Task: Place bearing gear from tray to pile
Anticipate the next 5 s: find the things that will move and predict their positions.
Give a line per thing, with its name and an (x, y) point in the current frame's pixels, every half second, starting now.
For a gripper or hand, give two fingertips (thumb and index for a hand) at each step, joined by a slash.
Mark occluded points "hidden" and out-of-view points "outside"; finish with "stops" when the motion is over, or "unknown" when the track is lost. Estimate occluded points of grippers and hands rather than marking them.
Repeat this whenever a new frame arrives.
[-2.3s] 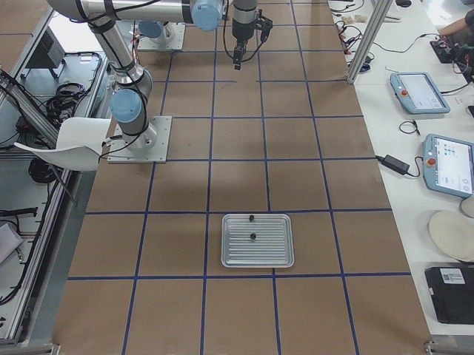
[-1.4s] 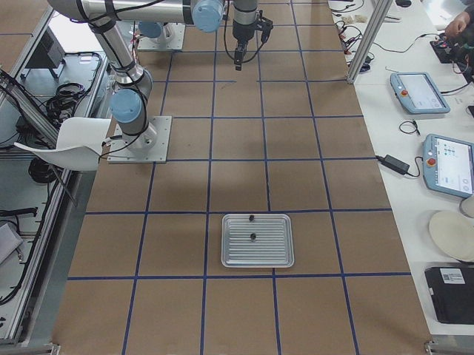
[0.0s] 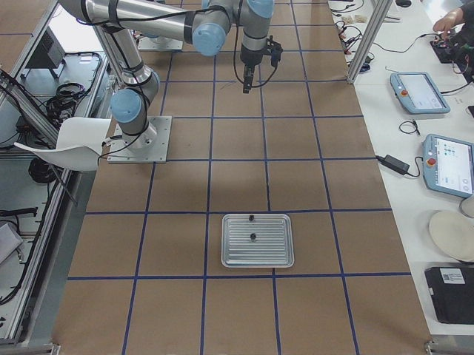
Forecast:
small black bearing gear: (251, 218) (251, 218) (251, 218) (251, 218) (251, 218) (251, 218) (251, 219) (250, 220) (249, 221) (254, 190) (259, 157)
operator's hand: (442, 31)/(434, 30) (442, 33)/(433, 32) (441, 34)/(433, 34) (441, 35)/(433, 34) (442, 35)/(434, 33) (444, 34)/(435, 32) (447, 34)/(439, 31) (453, 33)/(446, 30) (458, 33)/(452, 30) (459, 30)/(453, 27) (459, 27)/(454, 25)
robot's right gripper: (247, 74)/(245, 91) (253, 110)/(259, 129) (250, 158)/(263, 176) (249, 193)/(269, 206) (247, 206)/(267, 216) (249, 213)/(265, 222) (247, 215)/(258, 223) (246, 217)/(256, 223) (246, 222)/(249, 224) (249, 206)/(251, 208) (258, 152)/(260, 155)

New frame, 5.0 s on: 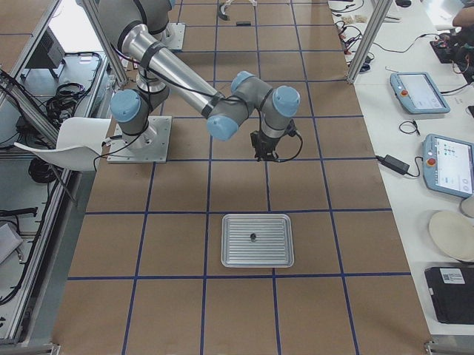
small black bearing gear: (258, 160) (260, 112) hidden hidden hidden hidden hidden hidden hidden (243, 72) (245, 72)
operator's hand: (459, 27)/(454, 25) (456, 30)/(450, 29) (452, 30)/(445, 27) (447, 29)/(439, 25) stops
robot's left gripper: outside outside outside outside outside outside outside/(253, 6) (244, 32)/(247, 43) (240, 57)/(243, 68) (241, 62)/(243, 73) (243, 65)/(244, 73)
robot's right gripper: (257, 155)/(259, 158) (261, 109)/(262, 111) (251, 75)/(251, 77) (243, 65)/(243, 67) (241, 65)/(241, 70) (252, 59)/(251, 74) (259, 85)/(261, 101) (255, 124)/(259, 143) (248, 162)/(252, 182) (248, 201)/(253, 223) (256, 221)/(261, 242)

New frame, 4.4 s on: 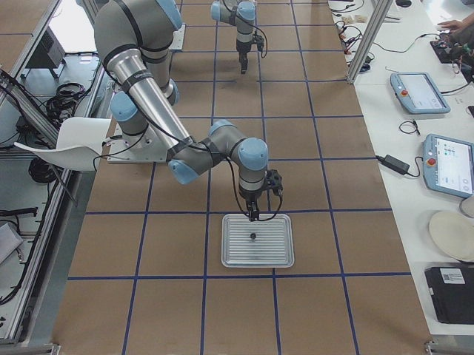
small black bearing gear: (243, 72) (244, 72) (247, 60) (250, 46) (254, 32) hidden hidden hidden hidden hidden hidden
small black bearing gear: (253, 237) (253, 237) (253, 237) (253, 237) (253, 237) (253, 234) (253, 231) (253, 212) (253, 167) (253, 122) (251, 86)
robot's left gripper: (241, 62)/(243, 73) (242, 65)/(244, 73) (244, 68)/(244, 70) (247, 61)/(248, 62) (253, 32)/(253, 34) (253, 14)/(253, 16) (249, 7)/(250, 8) (248, 7)/(248, 8) (248, 3)/(248, 9) outside/(256, 7) outside/(263, 5)
robot's right gripper: (247, 197)/(252, 218) (255, 219)/(261, 241) (256, 224)/(261, 244) (256, 229)/(258, 242) (254, 232)/(255, 241) (249, 236)/(251, 241) (249, 231)/(250, 236) (250, 207)/(251, 213) (259, 161)/(259, 166) (260, 115)/(258, 119) (253, 78)/(251, 82)

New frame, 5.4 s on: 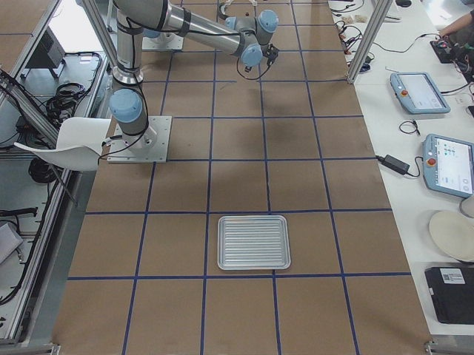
robot's left gripper: outside/(265, 1) outside/(262, 1) outside/(261, 3) (257, 2)/(261, 11) (251, 43)/(255, 54) (243, 64)/(246, 76) (238, 64)/(241, 76) (239, 67)/(241, 75) (242, 68)/(243, 71) (258, 41)/(259, 44) (256, 14)/(257, 16)
robot's right gripper: (248, 67)/(246, 71) (242, 68)/(241, 71) (243, 65)/(241, 71) (259, 59)/(253, 73) (258, 65)/(253, 80) (245, 61)/(242, 77) (239, 58)/(236, 73) stops

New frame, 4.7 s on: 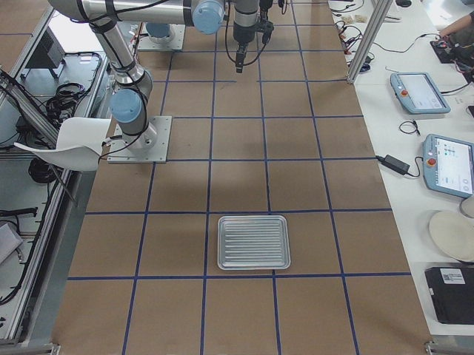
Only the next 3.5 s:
robot's left gripper: (260, 27)/(261, 29) (255, 10)/(255, 12) (252, 7)/(252, 9) (251, 3)/(252, 8) outside/(259, 0) outside outside outside

